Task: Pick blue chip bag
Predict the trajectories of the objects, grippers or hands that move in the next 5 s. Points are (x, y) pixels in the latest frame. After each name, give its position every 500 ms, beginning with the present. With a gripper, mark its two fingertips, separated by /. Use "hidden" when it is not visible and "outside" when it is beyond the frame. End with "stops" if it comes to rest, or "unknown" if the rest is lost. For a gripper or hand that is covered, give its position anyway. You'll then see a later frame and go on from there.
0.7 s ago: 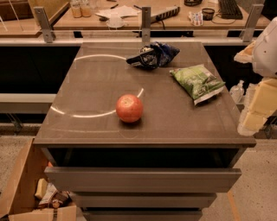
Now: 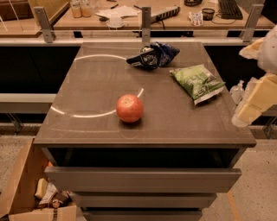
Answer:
blue chip bag: (154, 56) (154, 56) (154, 56) (154, 56) (154, 56) (154, 56) (154, 56) (154, 56) (153, 55) (151, 54) (151, 47)
robot gripper with yellow fingers: (237, 123)/(241, 53) (226, 102)/(243, 43) (215, 81)/(246, 33) (202, 66)/(243, 27) (184, 64)/(227, 26) (167, 64)/(204, 28) (156, 63)/(188, 29) (147, 61)/(175, 30) (144, 57)/(161, 36) (143, 52)/(150, 40) (148, 41)/(157, 33)

